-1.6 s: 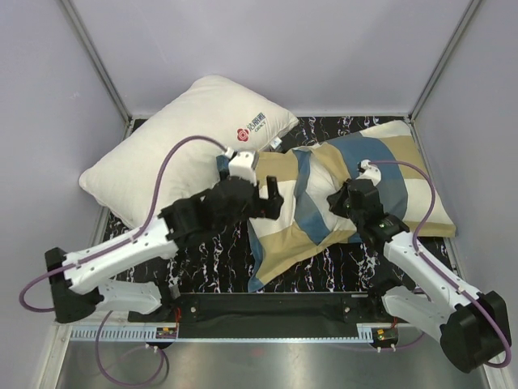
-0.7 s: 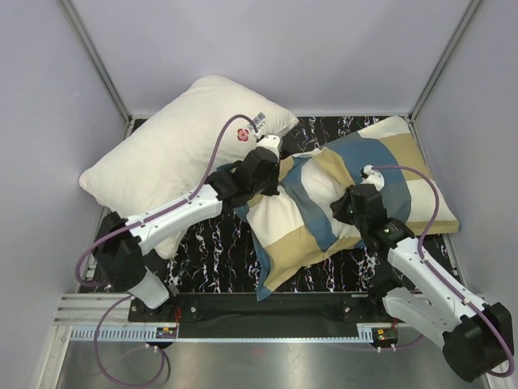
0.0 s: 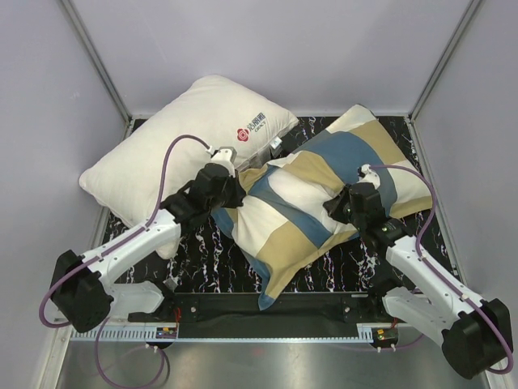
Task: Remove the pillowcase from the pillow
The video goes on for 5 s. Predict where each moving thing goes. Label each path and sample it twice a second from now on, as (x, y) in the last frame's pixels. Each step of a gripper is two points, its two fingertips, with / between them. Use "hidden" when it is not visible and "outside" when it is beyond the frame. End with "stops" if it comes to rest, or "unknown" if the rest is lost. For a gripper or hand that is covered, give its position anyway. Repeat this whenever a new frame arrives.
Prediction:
pillow in blue, tan and cream pillowcase: (324, 194) (323, 196) (322, 198) (322, 198) (322, 197) (322, 197) (323, 198) (318, 198) (326, 203) (345, 211) (348, 214)
robot's left gripper: (243, 192)/(243, 192) (250, 204)/(250, 204) (250, 206)/(250, 206) (251, 208)/(251, 208) (250, 209)/(250, 209) (250, 209)/(250, 209) (251, 209)/(251, 209) (244, 210)/(244, 210) (241, 208)/(241, 208) (258, 216)/(258, 216) (263, 218)/(263, 218)
robot's right gripper: (328, 205)/(328, 205) (314, 195)/(330, 199) (270, 173)/(295, 170) (263, 189)/(289, 187) (267, 185)/(293, 188) (273, 185)/(299, 190) (270, 191)/(297, 193) (281, 192)/(281, 192) (315, 185)/(315, 185) (325, 196)/(325, 196) (320, 185)/(343, 188)

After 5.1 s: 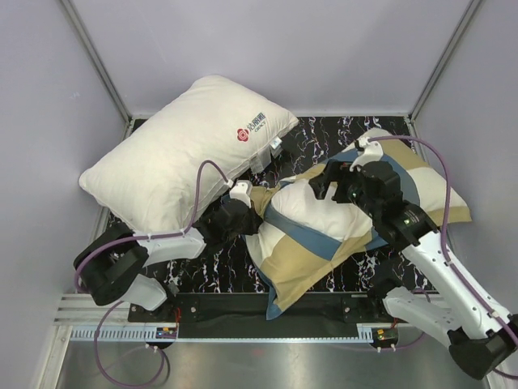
pillow in blue, tan and cream pillowcase: (347, 215) (348, 213) (346, 212) (345, 212) (341, 212) (335, 212) (334, 213) (355, 209) (367, 207) stops
robot's left gripper: (261, 220)/(261, 220) (261, 221)/(261, 221) (258, 221)/(258, 221) (254, 220)/(254, 220) (251, 223)/(251, 223) (255, 212)/(255, 212) (246, 213)/(246, 213) (224, 224)/(224, 224) (250, 213)/(268, 217) (295, 230)/(318, 236) (322, 230)/(322, 230)
robot's right gripper: (310, 182)/(337, 181) (268, 197)/(296, 189) (275, 214)/(302, 208) (276, 210)/(299, 208) (288, 207)/(288, 207) (314, 195)/(314, 195) (328, 194)/(328, 194) (355, 190)/(355, 191) (347, 192)/(347, 192) stops

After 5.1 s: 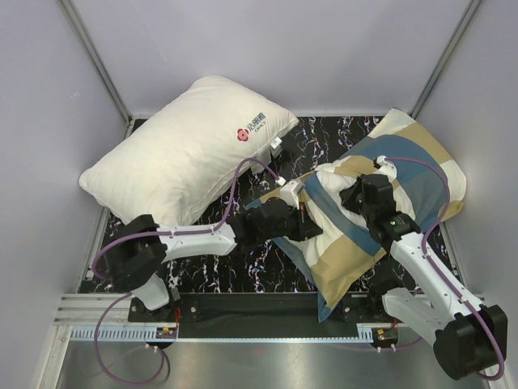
robot's left gripper: (322, 230)/(322, 230) (296, 238)/(296, 238) (270, 245)/(270, 245) (265, 221)/(286, 223) (296, 212)/(309, 213) (304, 216)/(304, 216) (308, 208)/(328, 207) (319, 212)/(319, 212) (301, 217)/(301, 217) (297, 218)/(297, 218) (297, 219)/(297, 219)
robot's right gripper: (344, 194)/(344, 194) (342, 195)/(342, 195) (346, 197)/(347, 197) (348, 199)/(348, 199) (350, 202)/(351, 202) (349, 202)/(350, 202) (349, 202)/(349, 202) (349, 203)/(350, 203) (347, 205)/(347, 205) (350, 207)/(351, 207) (353, 209)/(353, 209)

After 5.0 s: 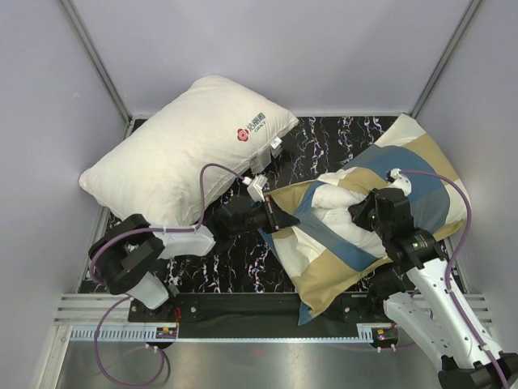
pillow in blue, tan and cream pillowcase: (367, 214) (367, 214) (367, 214) (371, 218) (374, 222) (370, 217) (367, 211) (367, 208) (356, 203) (351, 199) (346, 192)
robot's left gripper: (297, 219)/(297, 219) (297, 219)/(297, 219) (296, 218)/(296, 218) (296, 218)/(296, 218) (262, 211)/(262, 211) (273, 212)/(283, 212) (285, 234)/(307, 237) (314, 241)/(314, 241) (277, 211)/(277, 211) (271, 210)/(271, 210) (256, 208)/(266, 208)
robot's right gripper: (354, 209)/(354, 209) (358, 211)/(358, 211) (359, 211)/(360, 211) (361, 212)/(361, 212) (384, 209)/(384, 209) (355, 200)/(355, 200) (337, 188)/(337, 188) (338, 190)/(338, 191) (315, 198)/(340, 201) (312, 211)/(339, 216) (315, 206)/(315, 206)

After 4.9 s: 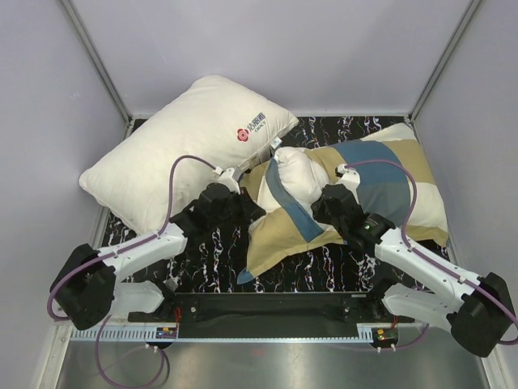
pillow in blue, tan and cream pillowcase: (346, 192) (346, 191) (346, 192) (346, 192) (346, 191) (347, 187) (348, 184) (353, 183) (353, 183) (345, 182) (334, 181)
robot's left gripper: (262, 211)/(264, 210) (264, 189)/(290, 193) (269, 198)/(293, 202) (274, 196)/(295, 198) (279, 199)/(279, 199) (254, 215)/(254, 215) (238, 225)/(238, 225) (253, 220)/(266, 220) (306, 211)/(330, 214) (315, 222)/(315, 222) (280, 230)/(280, 230)
robot's right gripper: (314, 206)/(316, 207) (315, 204)/(315, 204) (316, 205)/(316, 205) (316, 206)/(316, 206) (316, 207)/(316, 207) (307, 205)/(307, 205) (351, 191)/(351, 191) (360, 195)/(360, 195) (357, 202)/(357, 202) (352, 204)/(352, 204) (337, 195)/(337, 195)

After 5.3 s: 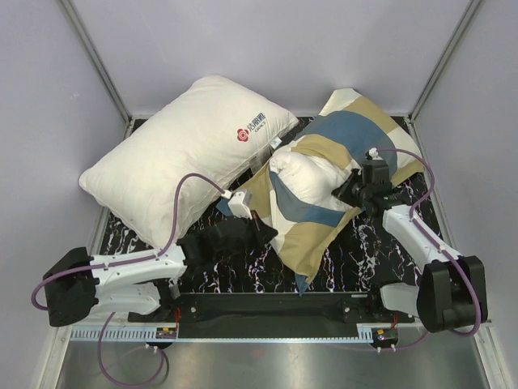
pillow in blue, tan and cream pillowcase: (328, 180) (328, 178) (328, 178) (326, 176) (320, 172) (316, 169) (316, 171) (316, 173) (316, 174) (316, 175) (322, 170)
robot's left gripper: (277, 231)/(277, 231) (292, 235)/(292, 235) (291, 235)/(291, 235) (290, 235)/(290, 235) (274, 235)/(291, 239) (281, 224)/(308, 239) (282, 235)/(307, 248) (299, 250)/(299, 250) (287, 253)/(287, 253) (285, 254)/(285, 254) (282, 258)/(282, 258)
robot's right gripper: (336, 193)/(336, 193) (335, 190)/(351, 197) (327, 199)/(350, 204) (314, 199)/(335, 204) (316, 194)/(316, 194) (312, 196)/(312, 196) (312, 198)/(312, 198) (313, 200)/(313, 200) (310, 198)/(310, 198) (312, 195)/(312, 195) (327, 179)/(327, 179)

